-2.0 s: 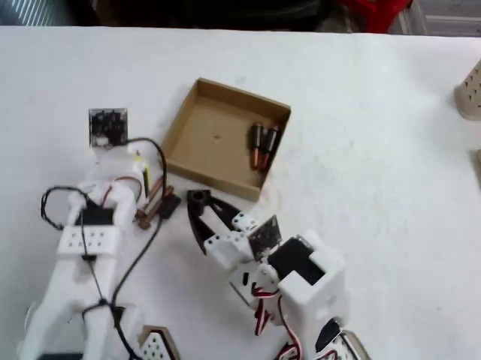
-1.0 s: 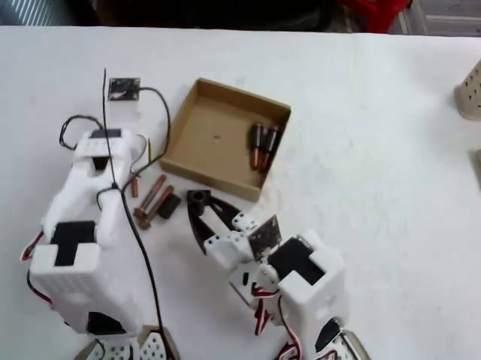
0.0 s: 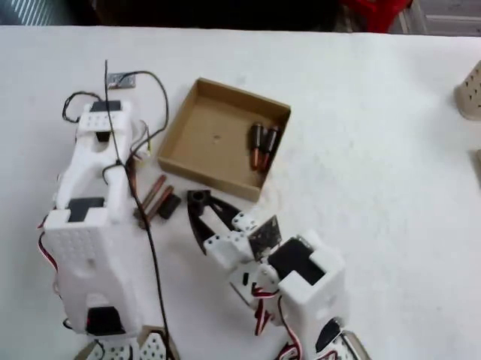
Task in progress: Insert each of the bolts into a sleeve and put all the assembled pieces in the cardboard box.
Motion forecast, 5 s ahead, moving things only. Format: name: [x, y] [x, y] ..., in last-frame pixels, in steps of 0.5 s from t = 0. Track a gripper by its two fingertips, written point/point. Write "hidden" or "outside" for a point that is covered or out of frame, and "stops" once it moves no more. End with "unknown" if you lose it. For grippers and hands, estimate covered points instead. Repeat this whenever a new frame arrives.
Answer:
copper-coloured bolt: [132, 175] [132, 175] [139, 157] [147, 139] [166, 147] [190, 168] [196, 176] [193, 171] [188, 167] [189, 171] [191, 176]
left gripper: [127, 162]/[138, 161] [126, 162]/[137, 161] [135, 149]/[146, 148] [143, 135]/[154, 135] [161, 143]/[173, 142] [184, 164]/[197, 165] [190, 172]/[203, 174] [187, 167]/[200, 169] [182, 162]/[195, 164] [183, 167]/[197, 169] [185, 173]/[199, 174]

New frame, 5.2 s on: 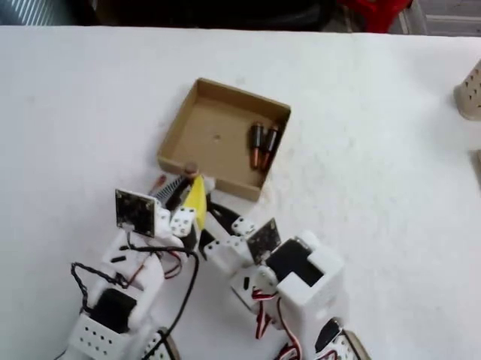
copper-coloured bolt: [192, 178] [194, 188] [196, 194] [197, 197] [197, 204] [198, 209] [198, 210] [198, 209] [198, 209] [205, 204] [226, 182]
black sleeve: hidden hidden hidden hidden hidden [198, 210] [198, 210] [198, 209] [198, 209] [205, 203] [226, 181]
left gripper: [186, 175]/[200, 175] [188, 184]/[202, 185] [190, 189]/[204, 191] [189, 192]/[210, 197] [187, 199]/[223, 211] [183, 201]/[232, 223] [173, 198]/[225, 220] [147, 186]/[177, 191] [115, 183]/[125, 183] [108, 199]/[117, 199] [110, 207]/[119, 207]
right gripper: [189, 211]/[205, 203] [189, 211]/[205, 204] [189, 211]/[205, 204] [189, 212]/[205, 205] [189, 213]/[205, 206] [190, 214]/[205, 207] [190, 213]/[206, 206] [189, 211]/[206, 205] [189, 211]/[206, 205] [196, 205]/[213, 199] [216, 183]/[234, 179]

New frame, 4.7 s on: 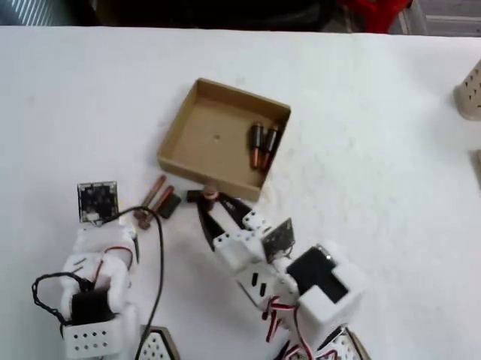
copper-coloured bolt: [210, 200] [236, 170] [253, 150] [260, 135] [251, 127] [243, 144] [242, 147] [242, 146] hidden [242, 146] [242, 146]
black sleeve: [210, 200] [236, 169] [253, 148] [260, 133] [252, 119] hidden hidden hidden hidden [240, 138] [240, 138]
right gripper: [200, 200]/[218, 195] [226, 171]/[244, 168] [243, 152]/[261, 150] [252, 135]/[268, 133] [244, 125]/[259, 121] [235, 138]/[251, 135] [233, 140]/[250, 137] [232, 138]/[251, 135] [221, 159]/[235, 149] [202, 199]/[213, 185] [197, 206]/[206, 188]

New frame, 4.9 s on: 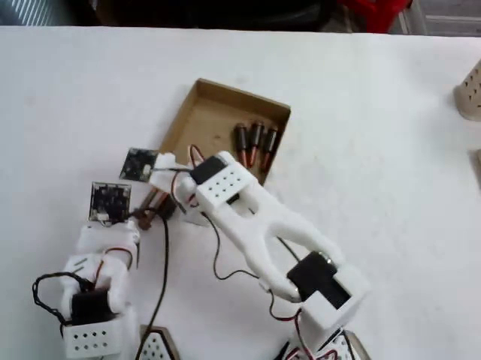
left gripper: [112, 208]/[121, 209] [112, 208]/[121, 209] [112, 208]/[121, 209] [112, 208]/[121, 209] [110, 208]/[120, 209] [106, 210]/[116, 210] [102, 211]/[112, 210] [98, 212]/[108, 209] [91, 208]/[104, 205] [110, 198]/[131, 196] [131, 199]/[154, 201]
right gripper: [198, 205]/[207, 188] [197, 206]/[203, 187] [196, 206]/[202, 187] [196, 205]/[202, 188] [203, 201]/[207, 188] [217, 197]/[224, 184] [234, 202]/[243, 191] [256, 215]/[266, 204] [281, 225]/[290, 214] [289, 227]/[299, 216] [290, 227]/[300, 216]

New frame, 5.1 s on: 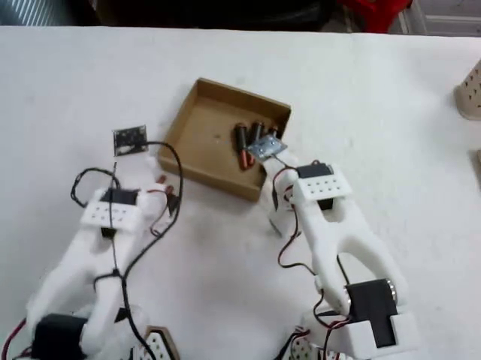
copper-coloured bolt: [150, 196] [145, 188] [139, 179] [138, 182] [138, 180] [136, 178] [136, 168] [135, 158] [137, 151] stops
copper-coloured bolt: [156, 207] [149, 202] stops
left gripper: [135, 200]/[158, 203] [128, 196]/[148, 194] [118, 189]/[135, 182] [113, 185]/[129, 177] [121, 196]/[138, 191] [113, 202]/[123, 197] [112, 184]/[125, 176] [111, 167]/[127, 156] [114, 160]/[129, 153] [114, 157]/[129, 150] [113, 153]/[127, 143]

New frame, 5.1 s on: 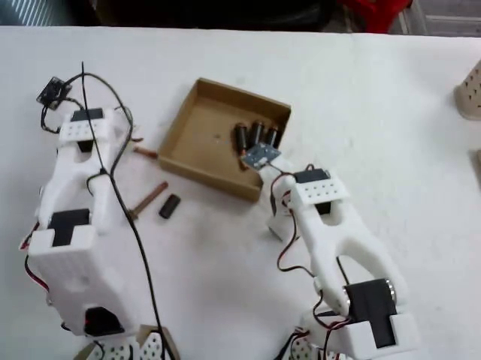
copper-coloured bolt: [138, 149] [137, 151] [133, 152] [129, 160] [126, 167] [123, 173] [124, 171] [128, 167] stops
left gripper: [113, 151]/[127, 142] [116, 154]/[129, 145] [110, 153]/[124, 145] [113, 155]/[125, 149] [115, 156]/[131, 151] [116, 156]/[136, 153] [118, 155]/[135, 152] [122, 152]/[133, 151] [122, 152]/[133, 151] [123, 152]/[138, 151] [123, 152]/[138, 151]
right gripper: [289, 232]/[298, 221] [289, 232]/[298, 221] [289, 232]/[298, 221] [289, 232]/[298, 221] [289, 232]/[298, 221] [289, 232]/[298, 221] [289, 232]/[298, 221] [289, 232]/[298, 221] [289, 231]/[298, 220] [289, 231]/[298, 220] [288, 220]/[298, 211]

